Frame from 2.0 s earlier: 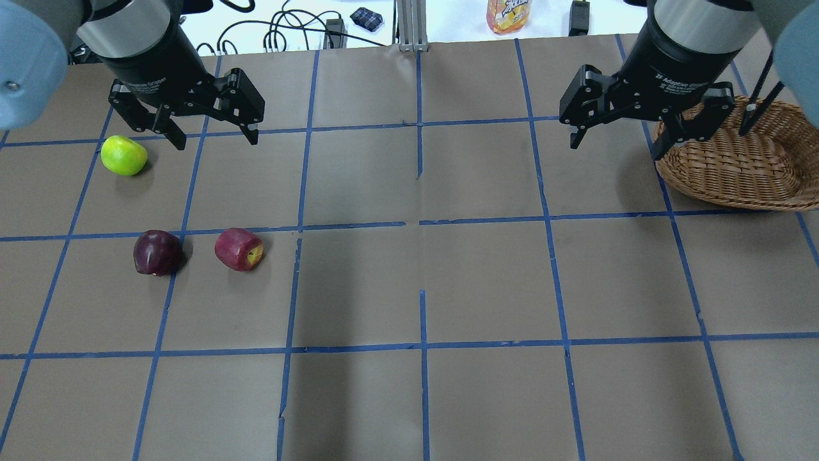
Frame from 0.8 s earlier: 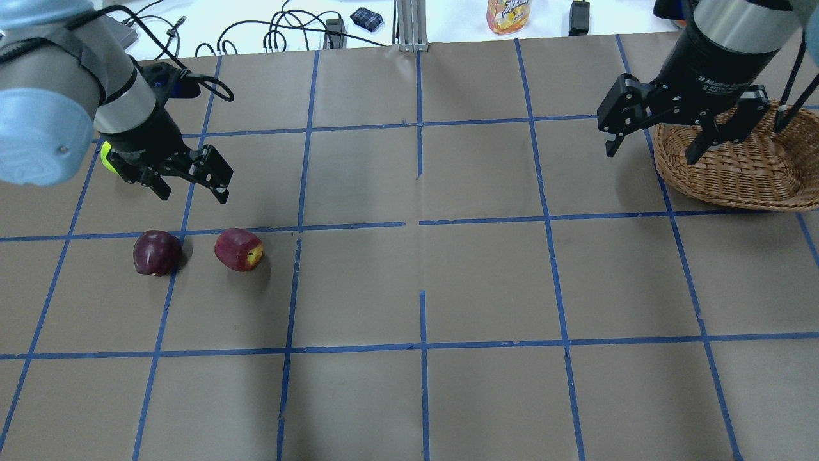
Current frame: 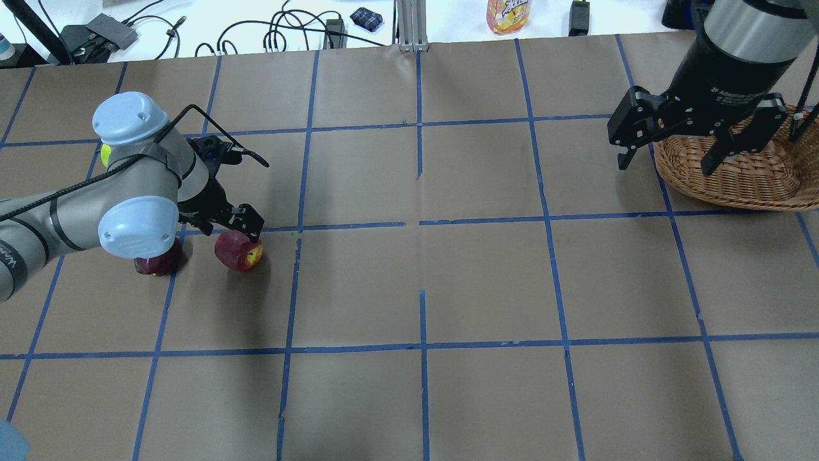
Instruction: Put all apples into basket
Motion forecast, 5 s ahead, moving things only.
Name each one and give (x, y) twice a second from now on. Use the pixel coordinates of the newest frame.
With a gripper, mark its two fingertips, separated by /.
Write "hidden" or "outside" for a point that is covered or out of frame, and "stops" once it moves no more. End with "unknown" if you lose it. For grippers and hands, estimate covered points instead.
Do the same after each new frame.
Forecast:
red apple: (239, 250) (240, 247) (256, 232) (367, 226) (432, 242) (442, 231) (444, 208) (450, 211) (440, 235) stops
robot's left gripper: (213, 231)/(256, 237) (222, 245)/(263, 252) (240, 223)/(272, 226) (350, 224)/(386, 220) (418, 242)/(453, 235) (420, 226)/(466, 219) (364, 193)/(413, 186) (222, 176)/(271, 171) (141, 210)/(186, 207) (123, 231)/(166, 231) (135, 241)/(176, 240)
robot's right gripper: (623, 164)/(699, 170) (639, 174)/(719, 177) (622, 180)/(701, 188) (615, 182)/(693, 190) (612, 194)/(688, 203) (616, 200)/(692, 207) (602, 191)/(670, 197) (545, 175)/(601, 186) (476, 153)/(525, 167) (432, 164)/(477, 179) (430, 190)/(473, 205)

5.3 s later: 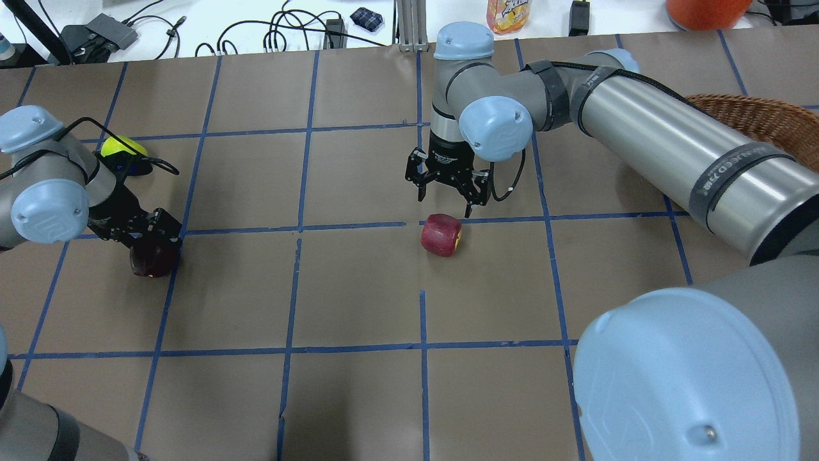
red apple: (442, 234) (442, 230) (442, 225) (484, 209) (628, 166) (755, 141) (807, 147) (815, 145) (797, 139) (781, 134) (780, 133)
dark purple apple: (154, 255) (180, 242) (207, 228) (249, 219) (326, 220) (394, 219) (427, 212) stops
robot's left gripper: (139, 247)/(179, 245) (140, 254)/(179, 253) (164, 227)/(200, 228) (232, 216)/(271, 216) (314, 219)/(355, 213) (378, 216)/(418, 210) (408, 215)/(453, 206) (376, 190)/(422, 183) (250, 164)/(296, 161) (149, 145)/(192, 151) (98, 125)/(134, 140)
robot's right gripper: (424, 200)/(467, 215) (425, 224)/(467, 239) (422, 234)/(456, 248) (440, 204)/(472, 217) (588, 148)/(628, 159) (738, 142)/(781, 145) (792, 152)/outside (804, 150)/outside (810, 136)/outside (749, 119)/(810, 121) (584, 118)/(644, 122)

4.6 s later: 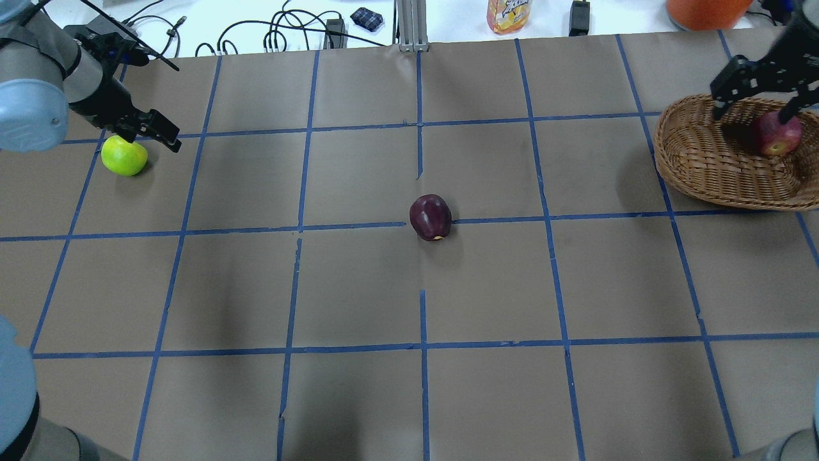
dark purple apple: (430, 218) (430, 218) (430, 218) (430, 218) (432, 218) (433, 219) (444, 205) (463, 182) (535, 142) (691, 121) (759, 145)
green apple: (124, 155) (124, 155) (123, 156) (122, 157) (126, 157) (129, 156) (137, 147) (148, 132) (181, 131) (272, 138) (364, 146)
robot's left gripper: (135, 139)/(176, 147) (92, 124)/(126, 140) (88, 133)/(119, 149) (90, 142)/(120, 156) (99, 151)/(127, 163) (113, 154)/(139, 166) (121, 151)/(146, 163) (123, 125)/(148, 137) (168, 131)/(197, 137) (253, 143)/(294, 143) (346, 147)/(389, 141)
robot's right gripper: (716, 117)/(777, 120) (544, 126)/(603, 128) (444, 158)/(494, 153) (423, 182)/(469, 177) (411, 198)/(456, 194) (413, 213)/(458, 209) (415, 220)/(458, 215) (417, 207)/(456, 204) (512, 132)/(557, 133) (670, 114)/(718, 113) (741, 147)/(787, 145)

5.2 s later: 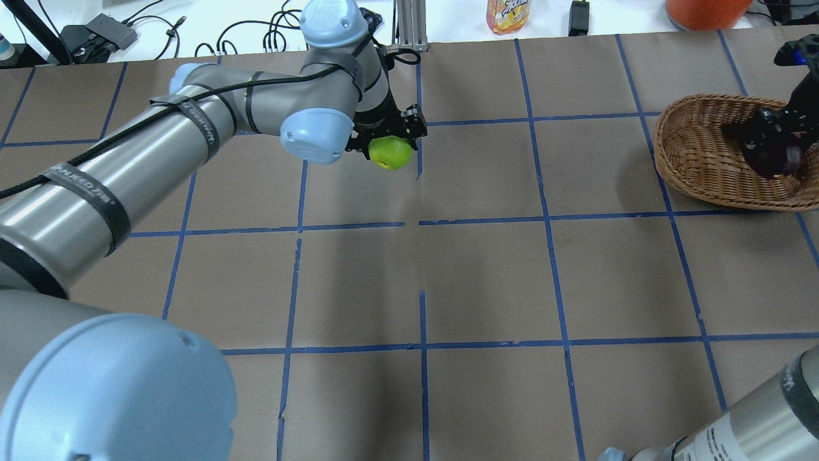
dark purple apple: (772, 154) (775, 162) (763, 167) (752, 177) (735, 175) (735, 175) hidden hidden hidden (735, 175) (735, 175)
green apple: (390, 150) (428, 175) (428, 196) (423, 202) (421, 200) (420, 200) (420, 200) (420, 200) (420, 200) (419, 198) (438, 182)
robot's left gripper: (370, 154)/(412, 145) (410, 178)/(451, 169) (407, 196)/(450, 187) (380, 170)/(426, 160) (294, 142)/(349, 136) (199, 141)/(262, 137) (172, 146)/(239, 144) (167, 141)/(235, 140) (161, 138)/(229, 136) (156, 136)/(224, 135) (155, 135)/(224, 134)
robot's right gripper: (748, 154)/(793, 152) (755, 165)/(799, 163) (754, 155)/(804, 153) (708, 130)/(759, 132) (590, 114)/(642, 125) (492, 115)/(537, 135) (427, 144)/(467, 166) (405, 169)/(445, 189) (401, 185)/(441, 204) (400, 193)/(439, 211) (399, 180)/(437, 197)

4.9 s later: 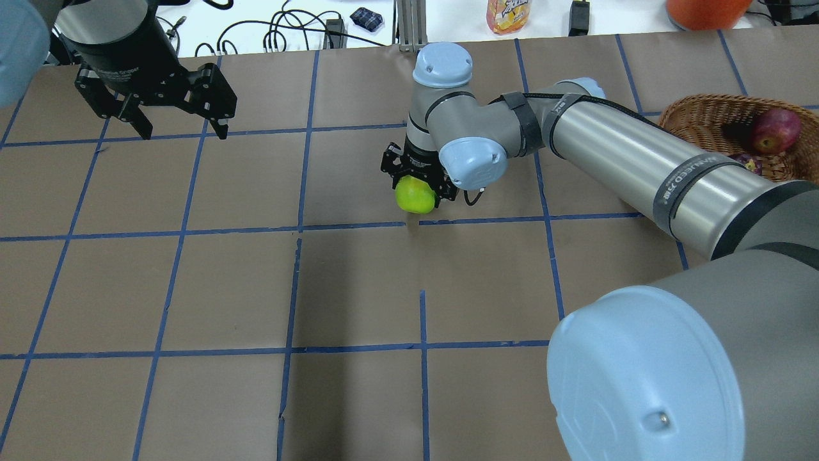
green apple: (416, 193) (512, 143) (607, 98) (686, 107) (721, 119) (707, 136) (737, 127) (746, 139) stops
robot's right gripper: (398, 188)/(436, 205) (448, 136)/(488, 152) (585, 96)/(633, 105) (678, 106)/(730, 110) (701, 118)/(752, 122) (695, 119)/(747, 123) (696, 116)/(748, 121) (711, 95)/(776, 103) (639, 95)/(714, 108) (570, 158)/(645, 168) (588, 170)/(663, 178)

